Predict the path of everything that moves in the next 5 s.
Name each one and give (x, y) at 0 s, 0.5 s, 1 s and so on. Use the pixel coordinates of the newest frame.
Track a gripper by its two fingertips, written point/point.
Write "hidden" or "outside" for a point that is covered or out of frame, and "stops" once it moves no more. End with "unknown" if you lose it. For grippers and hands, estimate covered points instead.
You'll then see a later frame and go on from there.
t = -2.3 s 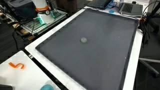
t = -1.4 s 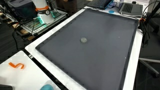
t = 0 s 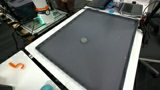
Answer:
wooden hand roller: (62, 0) (62, 0) (63, 0) (69, 2) (79, 8) (88, 15) (95, 20) (97, 22) (99, 23) (99, 25) (97, 28)
gripper: outside outside outside outside outside (89, 3)/(90, 3) (97, 9)/(96, 9) (99, 11)/(99, 11) (100, 11)/(100, 12) (100, 12)/(101, 13) (97, 17)/(99, 15)

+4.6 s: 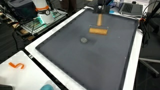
wooden hand roller: (99, 26) (97, 29) (95, 30) (92, 30) (88, 29) (86, 27) (84, 26) stops
gripper: (100, 13)/(101, 13) (96, 17)/(98, 16) (91, 19)/(94, 15) (85, 21)/(89, 15) (78, 23)/(81, 17) (76, 22)/(78, 15) (73, 23)/(75, 16) (72, 23)/(74, 16) (72, 22)/(73, 15) (75, 20)/(76, 14) (77, 19)/(79, 14)

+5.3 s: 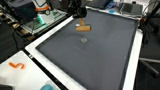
wooden hand roller: (83, 26) (84, 24) (84, 19) (87, 14) (88, 11) (88, 13) (88, 21) (87, 26) (85, 30) (85, 32) (84, 33)
gripper: (78, 18)/(80, 14) (80, 14)/(82, 12) (82, 8)/(84, 7) (85, 0)/outside outside (86, 0)/(87, 0) (88, 10)/(89, 9) (86, 17)/(87, 15) (85, 20)/(86, 19) (84, 23)/(86, 21) (84, 24)/(86, 22)

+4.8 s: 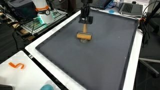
wooden hand roller: (84, 33) (84, 34) (84, 35) (83, 37) (80, 40) (79, 41) (80, 40) (81, 38) (83, 36) (86, 34) (88, 32)
translucent gray putty: (84, 40) (84, 41) (84, 42) (83, 43) hidden hidden hidden hidden hidden (86, 37) (87, 37)
gripper: (84, 23)/(86, 22) (83, 24)/(85, 23) (83, 26)/(85, 24) (82, 28)/(84, 26) (81, 29)/(83, 28) (77, 33)/(80, 31) (78, 33)/(80, 32) (80, 31)/(82, 29) (83, 26)/(84, 24) (88, 25)/(88, 23) (92, 23)/(92, 21)

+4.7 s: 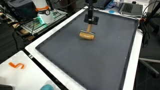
wooden hand roller: (88, 32) (88, 32) (88, 32) (89, 33) (89, 35) (86, 41) (86, 41) (84, 40) (83, 39) (84, 37) (83, 36)
translucent gray putty: (86, 37) (87, 37) (88, 36) (89, 37) (89, 38) hidden hidden (85, 45) (85, 45) stops
gripper: (90, 24)/(91, 22) (92, 22)/(92, 20) (92, 21)/(92, 19) (90, 25)/(91, 22) (90, 26)/(92, 24) (86, 32)/(89, 29) (85, 32)/(87, 29) (82, 31)/(84, 28) (79, 30)/(81, 28) (81, 28)/(81, 26) (80, 27)/(81, 25)

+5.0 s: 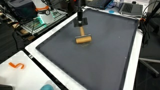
wooden hand roller: (83, 36) (81, 37) (77, 37) (70, 38) (61, 35) (55, 28) (60, 25) (69, 23) (80, 21) (87, 20) (90, 21)
translucent gray putty: (85, 43) (84, 44) (83, 44) (78, 44) (75, 44) stops
gripper: (80, 27)/(81, 25) (78, 27)/(79, 26) (76, 27)/(76, 27) (66, 29)/(67, 29) (62, 26)/(64, 25) (56, 19)/(58, 18) (61, 14)/(62, 13) (70, 11)/(70, 11) (79, 9)/(80, 9) (86, 8)/(87, 8) (91, 8)/(91, 8)

